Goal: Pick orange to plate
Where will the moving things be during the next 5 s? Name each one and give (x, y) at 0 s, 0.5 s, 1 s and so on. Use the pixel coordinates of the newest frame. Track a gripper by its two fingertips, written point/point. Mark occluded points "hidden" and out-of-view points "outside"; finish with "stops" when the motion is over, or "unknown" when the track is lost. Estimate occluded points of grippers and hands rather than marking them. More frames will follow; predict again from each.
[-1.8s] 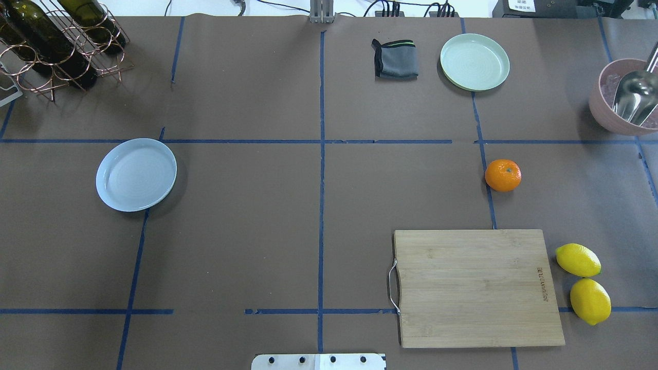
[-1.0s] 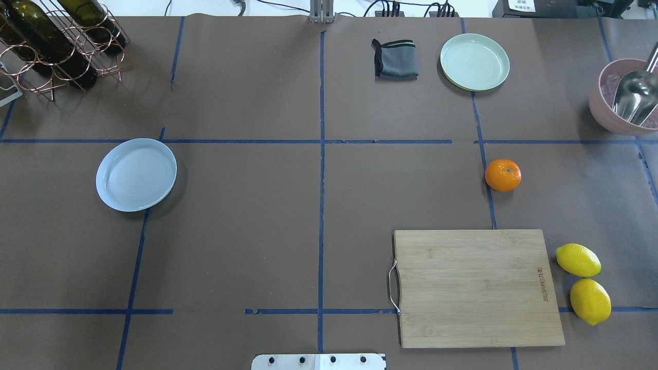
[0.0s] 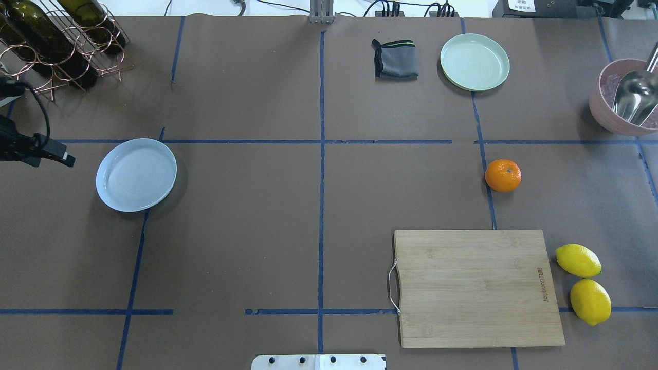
light blue plate: (137, 175) (137, 175) (160, 167) (187, 158) (216, 149) (271, 162) (313, 178) (324, 184) stops
robot's left gripper: (38, 163)/(71, 163) (75, 170)/(104, 170) (95, 177)/(115, 177) (112, 179)/(114, 179) (177, 156)/(179, 156) (269, 175)/(270, 174) (285, 190)/(286, 190) (284, 192)/(287, 191) (278, 189)/(300, 183) (272, 192)/(295, 185) (270, 192)/(294, 185)
robot's right gripper: outside outside outside outside outside outside outside outside (624, 152)/(653, 144) (523, 155)/(557, 150) (501, 165)/(535, 162)

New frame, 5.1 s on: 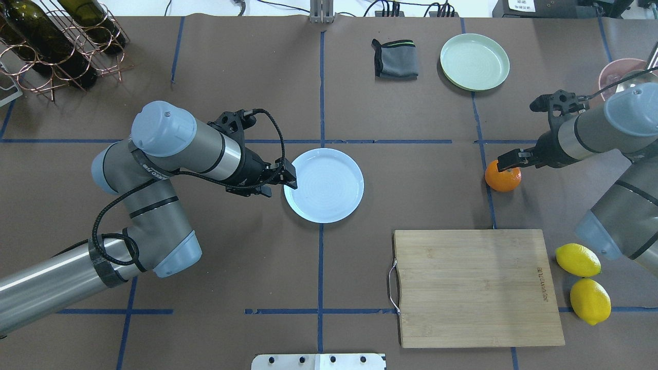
orange: (503, 175) (503, 175) (503, 175) (503, 175) (503, 175) (498, 172) (426, 165) (385, 168) (356, 175) (328, 181) (326, 182)
robot's left gripper: (270, 192)/(294, 185) (270, 193)/(294, 185) (270, 193)/(294, 185) (270, 192)/(294, 185) (270, 192)/(294, 185) (269, 193)/(293, 185) (253, 190)/(278, 183) (231, 188)/(256, 179) stops
robot's right gripper: (500, 167)/(535, 163) (494, 167)/(528, 163) (493, 170)/(527, 165) (488, 174)/(522, 169) (484, 176)/(518, 170) (482, 174)/(511, 169) (415, 157)/(446, 158) (328, 178)/(360, 184) (313, 180)/(344, 187) stops

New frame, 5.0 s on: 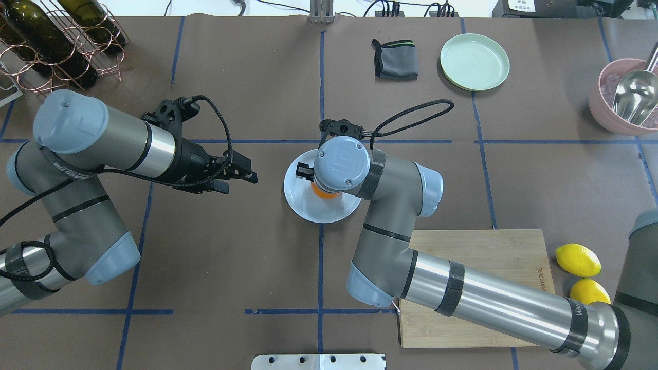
robot's left gripper: (228, 188)/(255, 179) (228, 188)/(255, 179) (213, 193)/(239, 184) (137, 180)/(169, 176) outside/(27, 170) outside outside outside outside outside outside
robot's right gripper: (313, 177)/(343, 183) (307, 176)/(343, 183) (318, 171)/(356, 179) (434, 134)/(474, 144) (613, 107)/(654, 106) outside outside outside outside outside outside

